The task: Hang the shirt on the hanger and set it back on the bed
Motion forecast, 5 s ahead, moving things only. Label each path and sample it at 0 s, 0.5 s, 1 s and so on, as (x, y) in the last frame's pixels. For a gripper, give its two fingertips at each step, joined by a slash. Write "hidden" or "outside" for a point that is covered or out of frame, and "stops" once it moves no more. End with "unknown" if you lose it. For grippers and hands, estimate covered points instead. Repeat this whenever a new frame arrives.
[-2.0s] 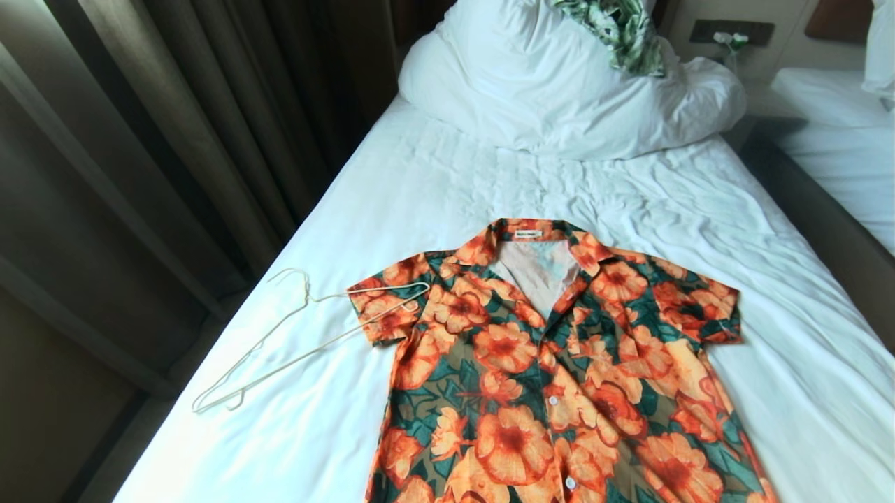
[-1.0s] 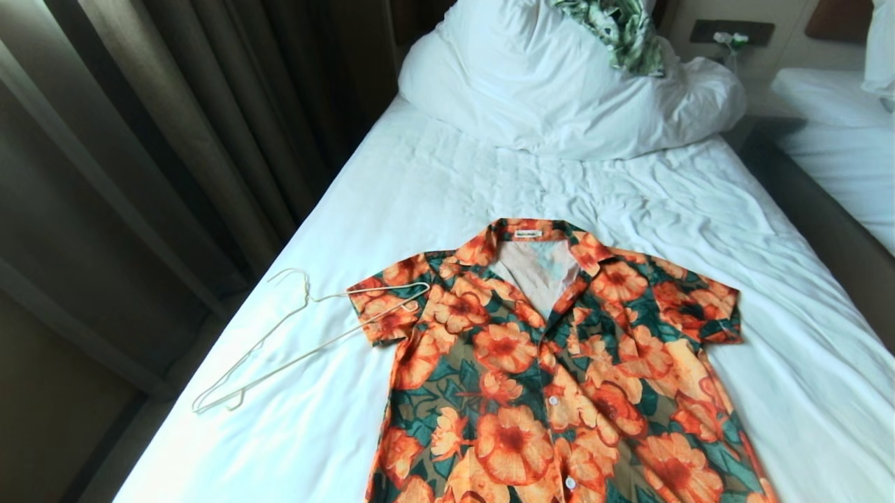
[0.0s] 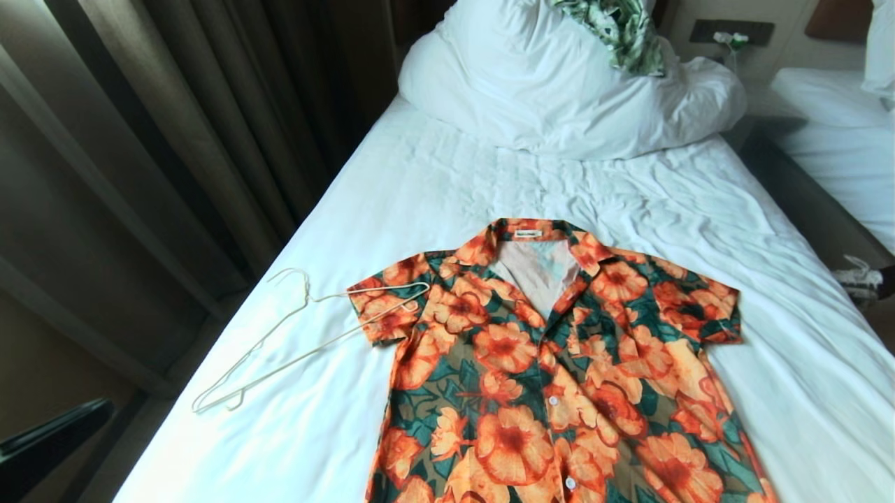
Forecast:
robot's left gripper: (119, 408)/(120, 409) (192, 314)/(193, 314) (204, 313)/(205, 313) (224, 319)/(225, 319) (224, 333)/(237, 334) (231, 347)/(247, 345) (248, 353)/(264, 348) (270, 357)/(280, 347) (284, 351)/(295, 343) (290, 351)/(297, 345) (286, 347)/(286, 347)

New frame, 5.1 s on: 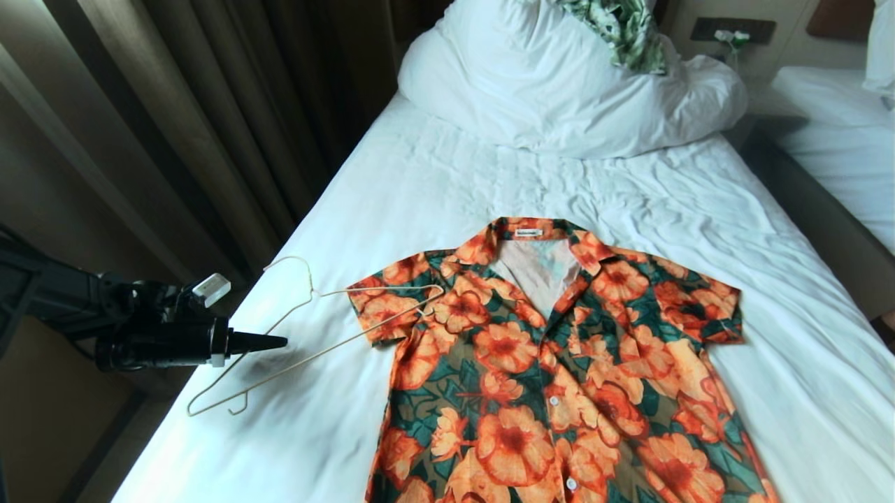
wire hanger: (309, 331) (284, 325) (277, 315) (271, 306) (266, 296) (270, 295) (274, 294) (283, 292) (312, 286) (340, 280) (344, 294)
robot's left gripper: (283, 345)/(283, 345) (258, 335)/(258, 334) (224, 332)/(224, 331) (222, 320)/(222, 319) (243, 308)/(243, 307) (231, 305)/(230, 304) (252, 311)/(251, 311) (263, 299)/(263, 299) (330, 265)/(331, 264) (335, 286)/(337, 285) (336, 303)/(336, 303)

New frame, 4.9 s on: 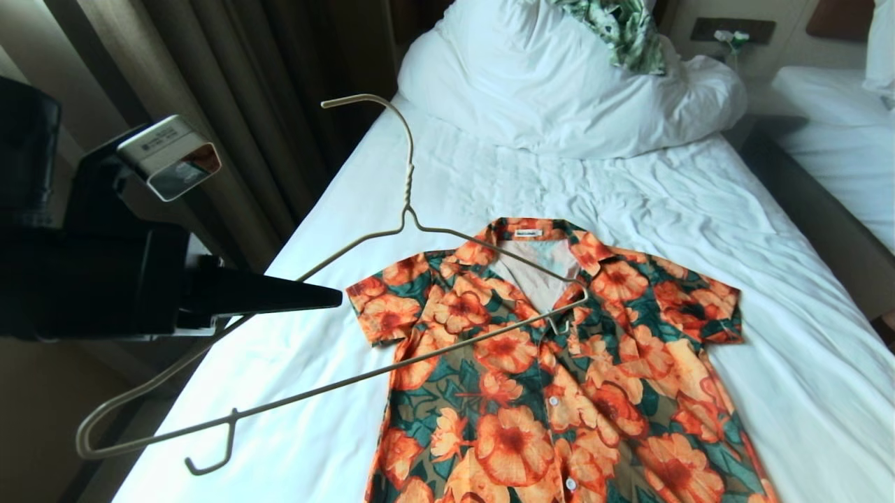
wire hanger: (344, 293) (344, 296) (337, 293) (336, 309) (336, 317) (336, 324) (336, 331) (332, 338) (336, 331) (339, 320) (341, 308)
robot's left gripper: (338, 303)/(339, 303) (332, 307)/(332, 307) (324, 304)/(324, 304) (327, 326)/(327, 326) (326, 323)/(327, 323) (333, 326)/(334, 326) (328, 337)/(329, 337) (323, 344)/(324, 344) (325, 337)/(325, 337) (321, 341)/(322, 341) (322, 347)/(322, 347)
robot's right gripper: outside outside outside (869, 347)/(870, 348) (714, 272)/(715, 272) (637, 269)/(644, 272) (600, 259)/(625, 273) (576, 246)/(606, 262) (569, 244)/(601, 260) (583, 249)/(585, 250) (607, 241)/(607, 241)

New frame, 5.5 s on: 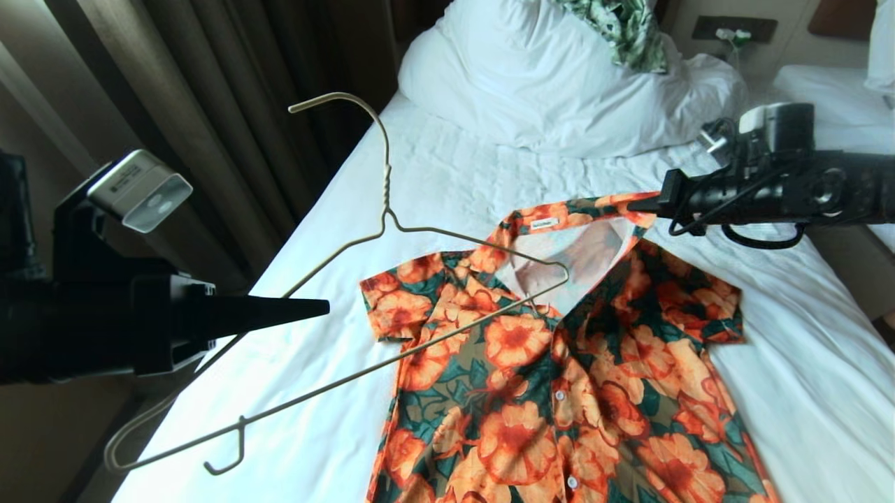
wire hanger: (344, 295) (381, 283) (395, 275) (415, 286) (431, 310) (425, 333) (450, 335) (489, 306) (519, 291) (539, 288) (533, 274)
orange floral shirt: (559, 374) (563, 368) (566, 363) (567, 359) (568, 357) (565, 365) (567, 372) (574, 379) (577, 386) (582, 387) (584, 381)
robot's left gripper: (327, 310)/(328, 311) (370, 299)/(370, 299) (372, 292)/(373, 293) (399, 312)/(400, 313) (410, 324)/(412, 325) (394, 337)/(395, 338) (414, 330)/(416, 331) (452, 316)/(454, 317) (481, 308)/(483, 310) (503, 324)/(506, 326) (498, 308)/(500, 310)
robot's right gripper: (629, 208)/(630, 208) (625, 187)/(626, 188) (623, 172)/(624, 173) (593, 167)/(594, 168) (582, 182)/(583, 183) (582, 228)/(583, 228) (587, 274)/(587, 274) (593, 316)/(593, 315) (594, 355)/(594, 354) (603, 366)/(603, 364) (635, 411)/(637, 345)

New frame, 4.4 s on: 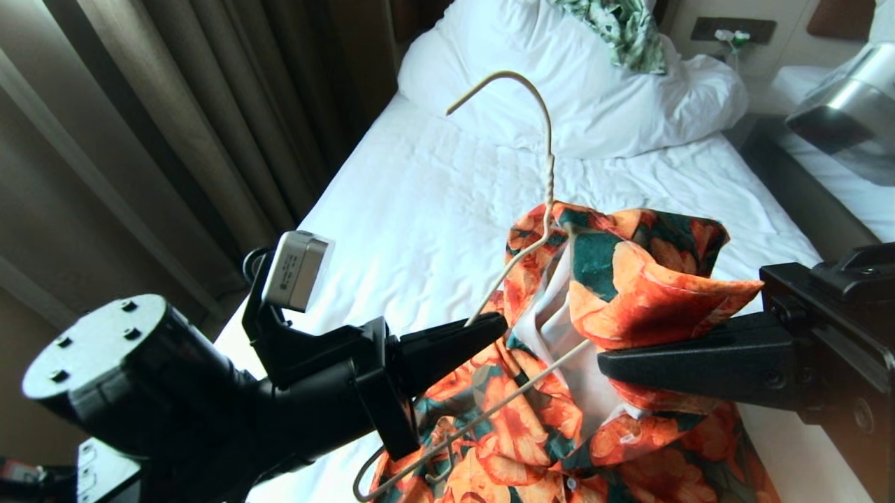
wire hanger: (540, 291) (534, 277) (529, 263) (523, 251) (520, 255) (520, 267) (519, 271) (532, 275) (544, 279) (559, 286) (552, 290)
orange floral shirt: (582, 388) (584, 382) (586, 376) (587, 372) (587, 372) (588, 375) (587, 378) (593, 379) (598, 381) (608, 383) (611, 388)
robot's left gripper: (501, 323)/(503, 324) (503, 316)/(505, 319) (491, 300)/(494, 302) (486, 295)/(488, 297) (483, 305)/(485, 308) (475, 320)/(477, 323) (471, 329)/(473, 332) (482, 341)/(484, 345) (495, 351)/(497, 355) (474, 331)/(476, 335) (468, 331)/(470, 335)
robot's right gripper: (598, 365)/(599, 363) (623, 396)/(627, 343) (730, 432)/(689, 320) (845, 241)/(838, 238) (783, 155)/(783, 154) (709, 191)/(707, 159) (655, 190)/(647, 128) (602, 224)/(592, 159) (574, 245)/(564, 188) (581, 252)/(578, 240) (584, 258)/(580, 246)

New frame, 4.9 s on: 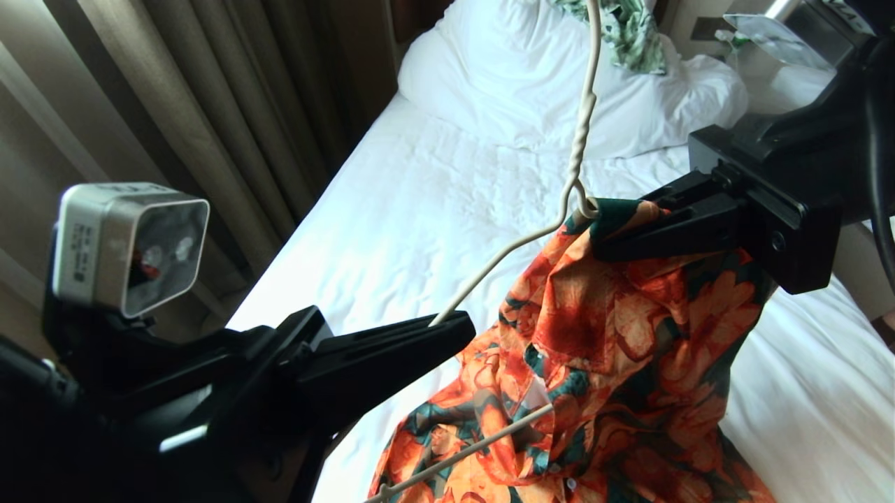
wire hanger: (557, 286) (540, 300) (557, 265) (578, 248) (609, 281) (663, 300) (692, 305) (694, 333) (699, 348) (710, 348) (712, 343)
orange floral shirt: (606, 387) (625, 391) (629, 387) (637, 383) (643, 402) (651, 418) (657, 422) (656, 439) (655, 449) stops
robot's left gripper: (470, 322)/(472, 326) (426, 308)/(437, 337) (329, 251)/(324, 296) (272, 273)/(274, 274) (254, 330)/(254, 331) (289, 340)/(290, 340) (367, 349)/(368, 349) (437, 369)/(438, 369) (517, 424)/(520, 425) (542, 430)/(592, 453) (549, 423)/(617, 452)
robot's right gripper: (585, 257)/(581, 244) (576, 258)/(575, 252) (586, 256)/(584, 250) (597, 246)/(595, 241) (624, 280)/(624, 276) (680, 302)/(680, 298) (703, 302)/(704, 299) (710, 339)/(711, 336) (719, 361)/(720, 358) (733, 360)/(734, 356) (735, 358)/(736, 355)

